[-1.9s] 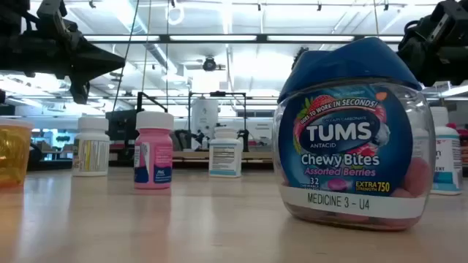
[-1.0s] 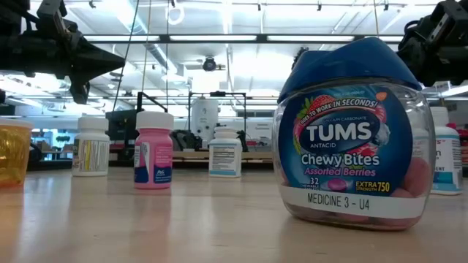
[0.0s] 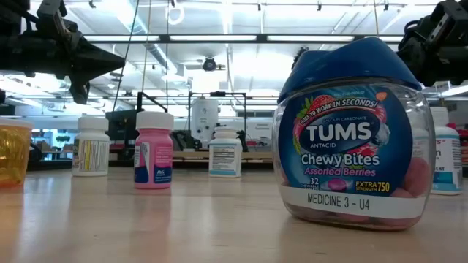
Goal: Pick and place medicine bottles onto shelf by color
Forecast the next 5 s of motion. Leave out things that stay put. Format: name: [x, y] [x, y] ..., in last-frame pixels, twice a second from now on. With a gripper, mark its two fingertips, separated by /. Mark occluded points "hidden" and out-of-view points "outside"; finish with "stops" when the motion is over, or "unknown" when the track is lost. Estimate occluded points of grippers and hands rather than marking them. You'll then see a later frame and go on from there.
robot's left gripper: [125, 66]/[125, 63] [126, 58]/[126, 55] [126, 2]/outside outside outside [119, 33]/[123, 18] [114, 58]/[120, 45] [113, 56]/[119, 42] [111, 54]/[114, 38] stops
robot's right gripper: [363, 72]/[363, 72] [363, 72]/[363, 72] [355, 67]/[355, 67] [338, 1]/[338, 1] outside outside outside/[284, 3] [309, 15]/[318, 43] [358, 62]/[367, 79] [362, 89]/[379, 94] [357, 104]/[377, 109]

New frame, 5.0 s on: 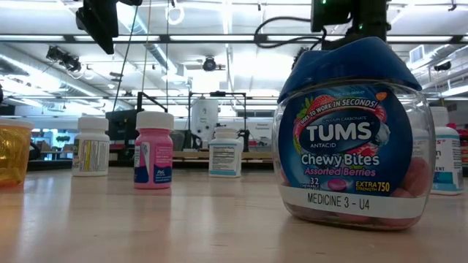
amber bottle with yellow label: hidden hidden hidden hidden hidden [268, 113] [269, 118] [271, 123] [271, 126] stops
robot's left gripper: [112, 54]/[116, 38] [111, 54]/[116, 38] [111, 54]/[116, 38] [113, 54]/[117, 37] [115, 53]/[119, 37] [114, 53]/[118, 36] [107, 50]/[111, 29] [105, 50]/[113, 29] [106, 50]/[113, 29] [106, 50]/[113, 29] [136, 44]/[141, 21]
robot's right gripper: [357, 104]/[377, 109] [361, 117]/[381, 120] [358, 112]/[372, 115] [317, 54]/[330, 66] [276, 66]/[284, 72] [273, 93]/[279, 94] [275, 101]/[280, 102] [277, 107]/[281, 108] [280, 108]/[284, 109] [279, 108]/[286, 109] [279, 81]/[289, 87]

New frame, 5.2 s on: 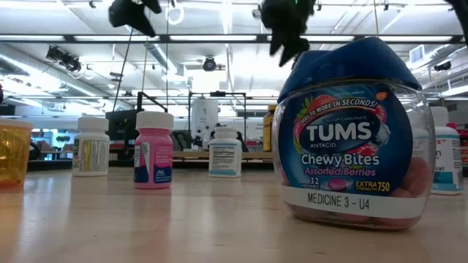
white bottle with blue label: [225, 153] [225, 153] [225, 153] [225, 153] [225, 153] [225, 153] [225, 153] [238, 145] [254, 135] [267, 126] [274, 125]
robot's left gripper: [157, 36]/[162, 12] [144, 9]/outside [139, 6]/outside [137, 8]/outside [133, 11]/outside [131, 12]/outside [131, 13]/outside [131, 13]/outside [131, 13]/outside [125, 17]/outside [124, 18]/outside
robot's right gripper: [270, 55]/[278, 66] [237, 43]/[247, 59] [217, 73]/[230, 88] [195, 54]/[210, 71] [200, 83]/[216, 96] [211, 111]/[228, 121] [217, 135]/[235, 141] [217, 136]/[227, 139] [234, 121]/[243, 124] [257, 115]/[267, 116] [265, 117]/[277, 117]

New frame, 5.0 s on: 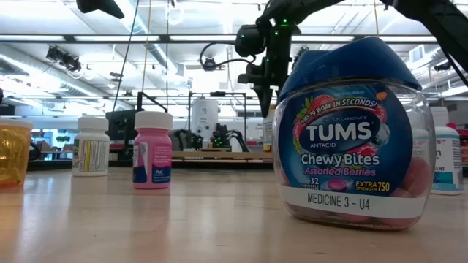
robot's left gripper: [124, 18]/outside [124, 18]/outside [124, 17]/outside [124, 18]/outside [136, 23]/outside [157, 17]/outside [158, 63]/[125, 36] [173, 97]/[140, 81] [172, 113]/[145, 96] [160, 138]/[129, 129] [165, 142]/[139, 136]
robot's right gripper: [265, 117]/[277, 117] [271, 123]/[285, 122] [270, 123]/[289, 122] [263, 112]/[282, 113] [240, 60]/[255, 71] [267, 17]/[274, 35] outside/[292, 9] outside outside outside outside

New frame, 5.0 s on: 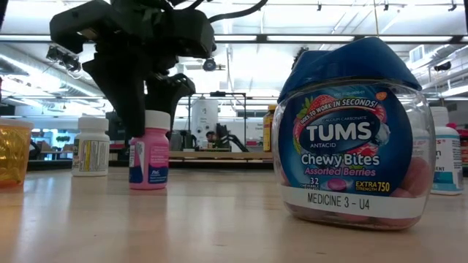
pink bottle with white cap: [149, 150] [173, 132] [226, 87] [218, 98] [235, 116] [238, 125] [240, 132] [241, 138] stops
robot's left gripper: [165, 142]/[139, 136] [174, 137]/[165, 131] [224, 82]/[226, 77] [218, 97]/[220, 95] [234, 112]/[236, 111] [238, 122]/[240, 122] [239, 130]/[240, 130] [240, 130]/[242, 131] [240, 130]/[241, 131] [238, 130]/[240, 132] [226, 117]/[229, 116]

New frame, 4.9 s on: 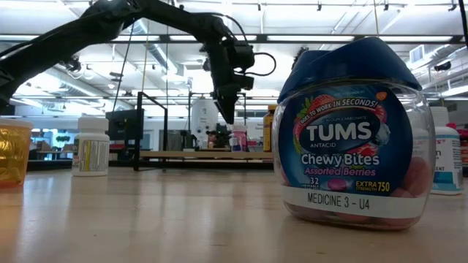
white bottle with yellow-striped label: [91, 147] [91, 147] [91, 147] [91, 147] [91, 147] [91, 147] [92, 147] [92, 147] [137, 107] [184, 98] [194, 127]
robot's left gripper: [229, 122]/[232, 122] [211, 81]/[214, 74] [150, 59]/[145, 48] [93, 96]/[96, 92] [85, 115]/[107, 112] [74, 131]/[98, 130] [85, 133]/[110, 131] [88, 132]/[103, 131] [136, 96]/[149, 86] [183, 91]/[187, 86] [194, 118]/[197, 117]

